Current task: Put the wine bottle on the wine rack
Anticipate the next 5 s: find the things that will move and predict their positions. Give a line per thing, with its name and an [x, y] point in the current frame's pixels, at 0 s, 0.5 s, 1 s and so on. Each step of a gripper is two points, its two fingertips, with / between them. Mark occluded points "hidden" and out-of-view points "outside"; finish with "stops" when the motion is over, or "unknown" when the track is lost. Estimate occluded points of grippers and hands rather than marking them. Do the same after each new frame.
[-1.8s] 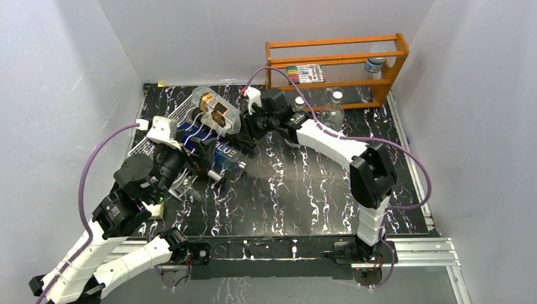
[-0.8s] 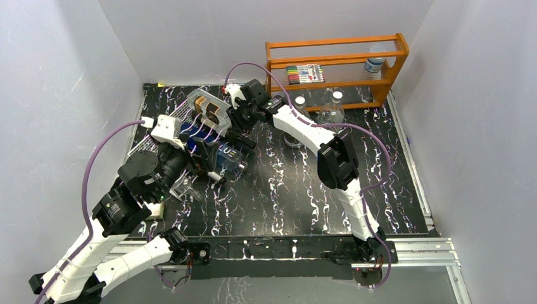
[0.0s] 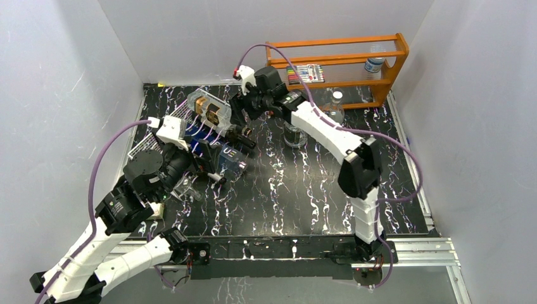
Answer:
round clear bottle with white label: [295, 126] [295, 126] [295, 126] [296, 126] [300, 135] [300, 160] [296, 170] [293, 175] [285, 181] [277, 184] [272, 186]
robot's left gripper: [193, 137]/[222, 144] [199, 153]/[226, 152] [219, 155]/[244, 160] [224, 159]/[248, 168] [225, 159]/[248, 169] [227, 160]/[250, 169] [235, 165]/[258, 167] [249, 170]/[270, 169] [249, 169]/[270, 168] [246, 170]/[268, 170] [248, 166]/[270, 164]
robot's right gripper: [232, 122]/[245, 110] [267, 121]/[287, 113] [297, 109]/[318, 109] [293, 105]/[308, 102] [294, 108]/[303, 105] [298, 126]/[307, 123] [300, 147]/[309, 144] [304, 155]/[313, 155] [302, 177]/[309, 177] [292, 199]/[298, 197] [290, 210]/[297, 207]

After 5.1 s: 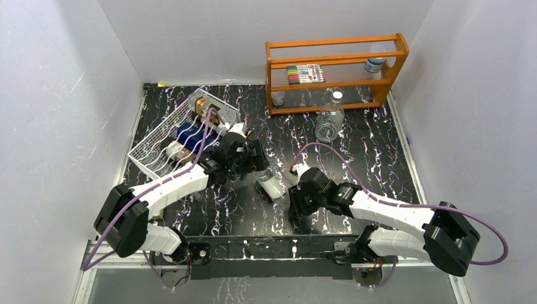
round clear bottle with white label: [272, 186] [272, 185] [272, 184] [271, 184] [269, 182] [269, 182] [280, 183] [284, 182] [279, 176] [232, 143] [196, 126]
robot's left gripper: [247, 166]/[268, 163] [254, 165]/[270, 163] [261, 165]/[272, 164] [262, 165]/[272, 164] [262, 163]/[270, 162] [261, 162]/[269, 161] [253, 163]/[269, 162] [241, 150]/[264, 148] [212, 129]/[237, 127] [165, 123]/[195, 122] [147, 127]/[178, 125]
robot's right gripper: [290, 212]/[297, 209] [290, 216]/[297, 212] [289, 215]/[297, 211] [286, 210]/[297, 204] [284, 208]/[293, 203] [285, 208]/[292, 204] [294, 208]/[302, 204] [298, 207]/[305, 202] [290, 198]/[297, 192] [247, 166]/[254, 160] [214, 146]/[220, 141]

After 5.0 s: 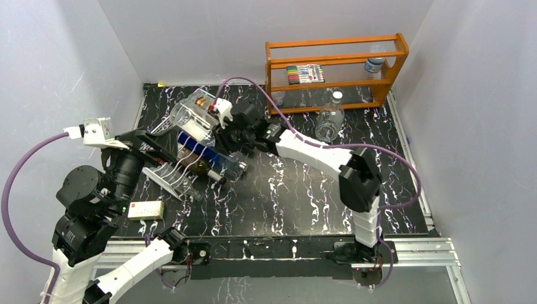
robot's left gripper: [147, 126]/[177, 125] [149, 128]/[179, 126] [154, 129]/[184, 127] [158, 130]/[188, 128] [158, 130]/[189, 128] [159, 131]/[189, 129] [178, 142]/[207, 141] [199, 157]/[224, 156] stops
robot's right gripper: [216, 148]/[221, 142] [217, 145]/[223, 140] [213, 145]/[219, 140] [207, 138]/[215, 132] [204, 134]/[213, 127] [209, 104]/[222, 95] [287, 94]/[306, 89] [326, 101]/[347, 100] [328, 105]/[346, 105] [329, 100]/[342, 100] [330, 99]/[339, 99]

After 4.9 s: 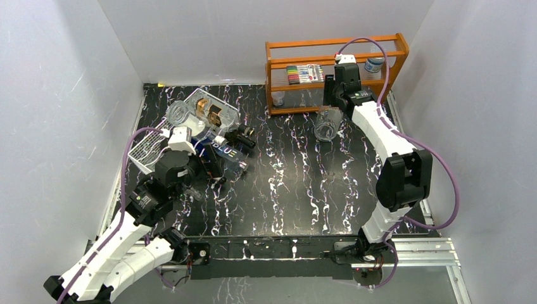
round clear bottle with red mark: [330, 119] [326, 125] [301, 140] [290, 149] [286, 158] [282, 166] [278, 170] [279, 169] [283, 166] [285, 165] [287, 163]
robot's left gripper: [199, 160]/[224, 158] [198, 161]/[224, 159] [200, 162]/[225, 159] [203, 161]/[228, 158] [214, 157]/[238, 155] [241, 164]/[261, 161] [253, 173]/[268, 170] [255, 172]/[270, 169] [251, 173]/[267, 170] [248, 173]/[266, 169] [246, 172]/[265, 169]
robot's right gripper: [328, 99]/[341, 99] [329, 100]/[339, 100] [301, 120]/[311, 118] [290, 130]/[300, 128] [295, 143]/[304, 141] [293, 152]/[301, 150] [290, 172]/[297, 170] [293, 194]/[300, 192] [297, 200]/[305, 199] [299, 199]/[307, 197] [299, 197]/[311, 194]

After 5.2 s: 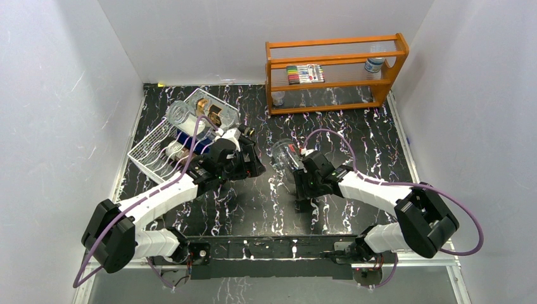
round clear bottle with red mark: [288, 162] [289, 160] [291, 155] [299, 163] [290, 148] [267, 139] [214, 144] [182, 142] [174, 140] [173, 139] [170, 138]
robot's left gripper: [245, 172]/[264, 168] [244, 171]/[264, 167] [243, 170]/[262, 167] [240, 167]/[260, 164] [229, 158]/[250, 155] [196, 133]/[223, 135] [161, 131]/[188, 133] [144, 138]/[172, 140] [141, 141]/[169, 142] stops
robot's right gripper: [298, 196]/[312, 193] [294, 187]/[308, 183] [297, 182]/[305, 180] [306, 190]/[314, 188] [308, 190]/[316, 187] [289, 171]/[297, 167] [245, 171]/[251, 165] [202, 158]/[208, 153] [194, 164]/[201, 159] [194, 162]/[200, 157] [188, 157]/[196, 150]

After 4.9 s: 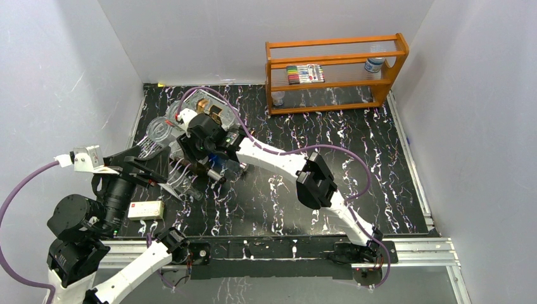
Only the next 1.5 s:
robot's left gripper: [141, 145]/[169, 144] [141, 146]/[169, 145] [133, 147]/[164, 147] [146, 152]/[177, 152]
robot's right gripper: [186, 156]/[196, 148] [180, 150]/[196, 138] [215, 143]/[236, 129] [295, 144]/[323, 138]

